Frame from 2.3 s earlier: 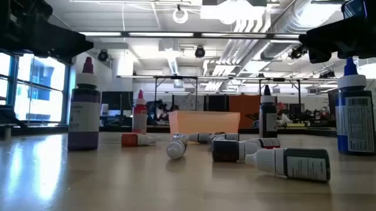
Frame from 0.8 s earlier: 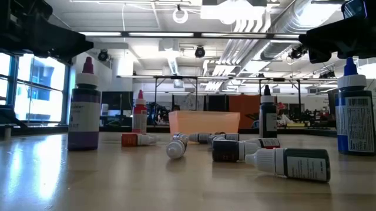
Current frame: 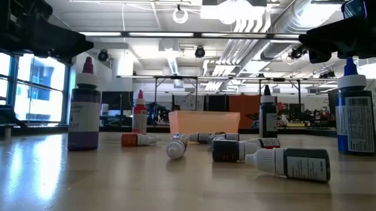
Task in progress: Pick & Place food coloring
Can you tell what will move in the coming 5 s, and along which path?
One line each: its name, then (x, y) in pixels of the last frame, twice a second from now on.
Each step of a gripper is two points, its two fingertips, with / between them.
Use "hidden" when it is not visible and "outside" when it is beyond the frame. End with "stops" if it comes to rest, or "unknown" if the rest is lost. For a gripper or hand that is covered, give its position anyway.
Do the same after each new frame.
robot's left gripper: (93, 47)/(85, 41) (93, 47)/(85, 41) (93, 47)/(85, 41) (93, 47)/(85, 41) (93, 47)/(85, 41) (93, 47)/(85, 41) (93, 47)/(85, 41) (92, 46)/(85, 40) (93, 40)/(85, 31) (96, 41)/(92, 33) (94, 18)/(92, 9)
robot's right gripper: (306, 34)/(300, 37) (306, 34)/(300, 37) (306, 34)/(300, 37) (306, 34)/(300, 37) (306, 34)/(300, 37) (306, 34)/(300, 37) (306, 34)/(300, 37) (306, 34)/(300, 37) (306, 11)/(301, 15) (294, 23)/(292, 26) (271, 49)/(270, 51)

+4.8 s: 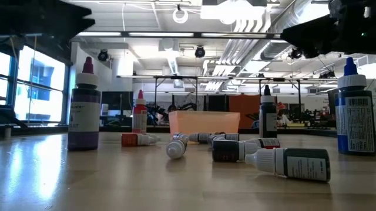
large black food coloring bottle: (268, 115) (268, 115) (268, 115) (268, 115) (259, 108) (235, 97) (218, 104) (214, 117) stops
robot's left gripper: (94, 18)/(91, 9) (97, 23)/(96, 15) (97, 20)/(96, 11) (97, 20)/(96, 11) (97, 20)/(96, 11) (96, 14)/(94, 4) (96, 15)/(94, 5) (96, 16)/(95, 6) (98, 23)/(96, 14) (98, 24)/(96, 14) (97, 19)/(95, 9)
robot's right gripper: (282, 32)/(280, 35) (265, 60)/(263, 62) (258, 76)/(255, 78) (251, 92)/(249, 93) (249, 94)/(248, 94) (217, 51)/(217, 52) (205, 94)/(206, 94) (205, 94)/(209, 93) (210, 44)/(211, 46) (336, 17)/(316, 28) (353, 43)/(331, 50)

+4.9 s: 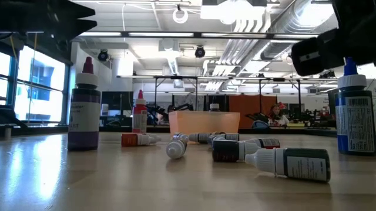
large blue food coloring bottle: (354, 111) (354, 111) (311, 88) (268, 64) (237, 65) (226, 101) (222, 116) stops
robot's left gripper: (97, 22)/(96, 11) (97, 18)/(95, 7) (97, 17)/(94, 5) (97, 17)/(94, 5) (97, 17)/(94, 5) (97, 20)/(95, 9) (98, 21)/(95, 10) (98, 22)/(96, 11) (114, 40)/(117, 33) (136, 82)/(143, 79) (138, 95)/(145, 94)
robot's right gripper: (349, 39)/(327, 46) (348, 53)/(327, 59) (345, 72)/(326, 76) (308, 55)/(303, 56) (224, 37)/(225, 38) (216, 94)/(218, 94) (215, 99)/(219, 99) (215, 54)/(220, 54) (226, 16)/(230, 19) (225, 28)/(229, 29) (225, 28)/(229, 29)

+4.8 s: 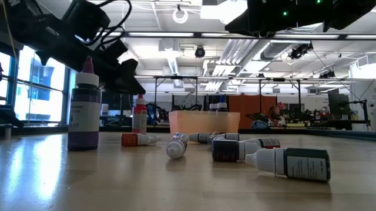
large red food coloring bottle: (140, 115) (141, 113) (160, 100) (203, 86) (229, 80) (226, 92) (223, 104) (221, 115) stops
robot's left gripper: (138, 92)/(145, 92) (142, 98)/(147, 97) (164, 70)/(165, 70) (206, 65)/(208, 65) (226, 68)/(227, 67) (225, 86)/(227, 85) (225, 94)/(227, 93) (223, 94)/(228, 93) (211, 64)/(214, 61) (155, 68)/(154, 63) (110, 62)/(101, 58)
robot's right gripper: (225, 28)/(229, 29) (225, 28)/(229, 29) (225, 28)/(229, 30) (228, 32)/(232, 32) (250, 38)/(255, 36) (254, 35)/(258, 34) (254, 35)/(257, 34) (254, 35)/(257, 34) (251, 36)/(254, 37) (249, 37)/(251, 38) (248, 37)/(250, 39)

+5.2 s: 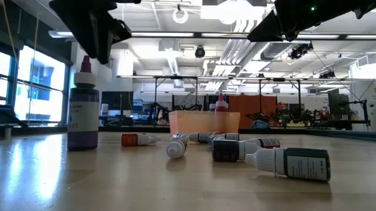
large violet food coloring bottle: (83, 107) (85, 108) (85, 108) (82, 108) (81, 108) (81, 108) (81, 108) (82, 108) (94, 100) (150, 70) (199, 70)
robot's left gripper: (105, 62)/(96, 57) (107, 58)/(98, 51) (99, 65)/(90, 58) (92, 79)/(82, 73) (91, 79)/(85, 75) (91, 80)/(85, 76) (92, 80)/(86, 77) (93, 81)/(87, 78) (92, 80)/(89, 79) (157, 40)/(156, 39) (193, 62)/(193, 61)

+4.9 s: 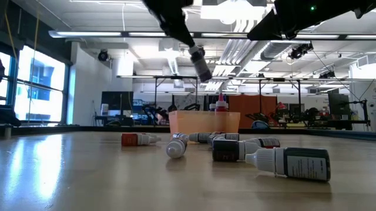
large violet food coloring bottle: (199, 61) (200, 108) (199, 115) (201, 116) stops
robot's left gripper: (194, 48)/(194, 48) (198, 91)/(198, 91) (199, 100)/(199, 101) (200, 98)/(201, 99) (204, 95)/(205, 96) (203, 96)/(204, 97) (191, 61)/(193, 61) (147, 41)/(149, 41) (144, 73)/(145, 72) (140, 92)/(140, 92) (139, 93)/(139, 93)
robot's right gripper: (248, 36)/(250, 37) (248, 36)/(250, 37) (247, 36)/(249, 37) (247, 36)/(249, 37) (247, 36)/(249, 37) (247, 36)/(249, 37) (247, 36)/(249, 38) (232, 50)/(234, 51) (215, 87)/(219, 87) (213, 115)/(218, 115) (217, 124)/(221, 123)

